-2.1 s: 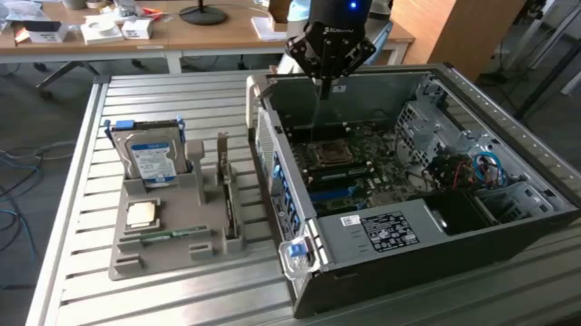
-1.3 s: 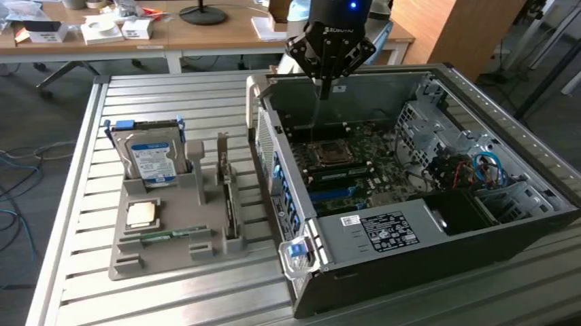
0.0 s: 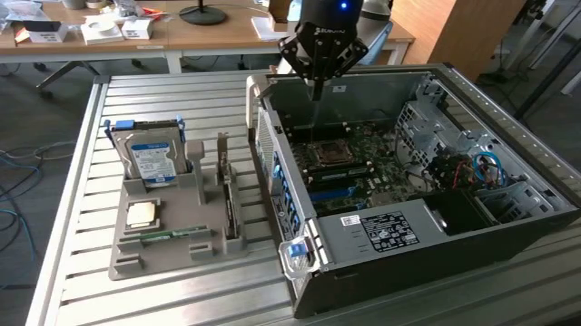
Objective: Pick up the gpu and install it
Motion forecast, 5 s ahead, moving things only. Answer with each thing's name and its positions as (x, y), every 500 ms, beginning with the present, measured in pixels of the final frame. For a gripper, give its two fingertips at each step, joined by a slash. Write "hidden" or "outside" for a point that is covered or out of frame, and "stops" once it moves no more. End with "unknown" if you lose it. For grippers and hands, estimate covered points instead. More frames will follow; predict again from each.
gripper: (314, 96)/(314, 96) (309, 97)/(309, 97) (303, 98)/(302, 98) (294, 99)/(294, 99) (285, 100)/(285, 100) (276, 102)/(275, 102) (266, 103)/(266, 103) (257, 104)/(257, 104) (248, 105)/(247, 105) (239, 106)/(239, 106) (231, 107)/(231, 107)

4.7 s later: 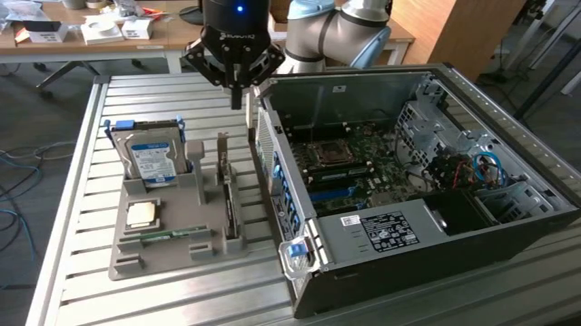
gripper: (236, 107)/(236, 107) (229, 108)/(228, 108) (228, 108)/(227, 108) (227, 108)/(227, 108) (226, 108)/(226, 108) (227, 109)/(227, 109) (228, 111)/(227, 111) (229, 116)/(229, 116) (230, 121)/(230, 121) (231, 126)/(230, 126) (230, 131)/(229, 131)

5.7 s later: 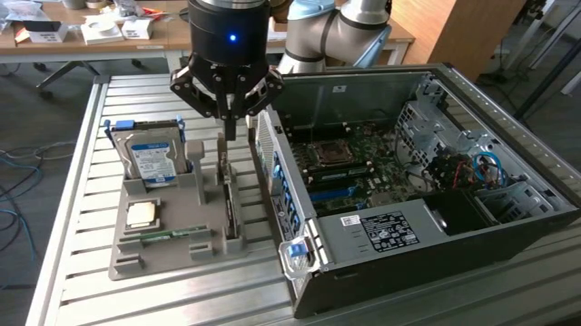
gripper: (230, 138)/(230, 138) (230, 140)/(230, 140) (230, 140)/(230, 140) (230, 140)/(230, 140) (235, 139)/(225, 140) (240, 139)/(220, 140) (242, 140)/(218, 141) (242, 145)/(218, 146) (242, 149)/(219, 151) (243, 154)/(219, 155) (243, 158)/(220, 160)

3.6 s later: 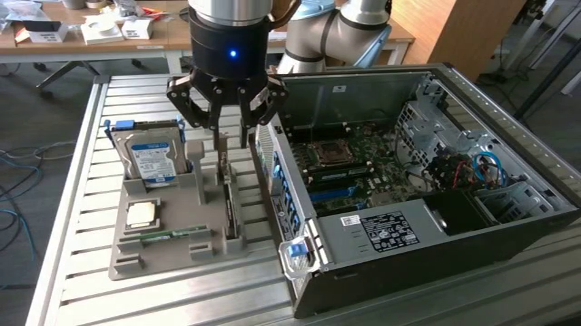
gripper: (242, 146)/(218, 147) (242, 150)/(219, 152) (243, 155)/(220, 156) (243, 159)/(220, 160) (243, 163)/(220, 165) (243, 167)/(221, 168) (243, 170)/(221, 171) (243, 171)/(222, 173) (243, 173)/(222, 175) (243, 175)/(222, 177) (243, 180)/(223, 182)

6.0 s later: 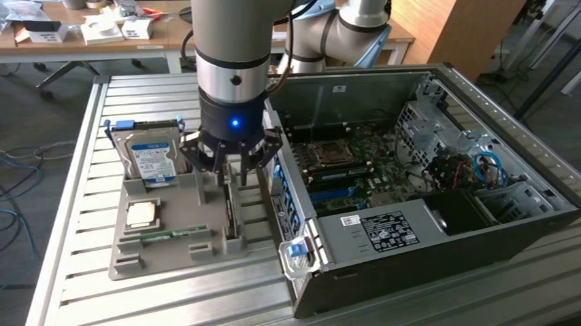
gripper: (244, 182)/(223, 184) (244, 185)/(223, 187) (244, 186)/(223, 188) (243, 188)/(222, 189) (242, 191)/(222, 193) (242, 194)/(222, 196) (242, 196)/(222, 198) (242, 197)/(222, 198) stops

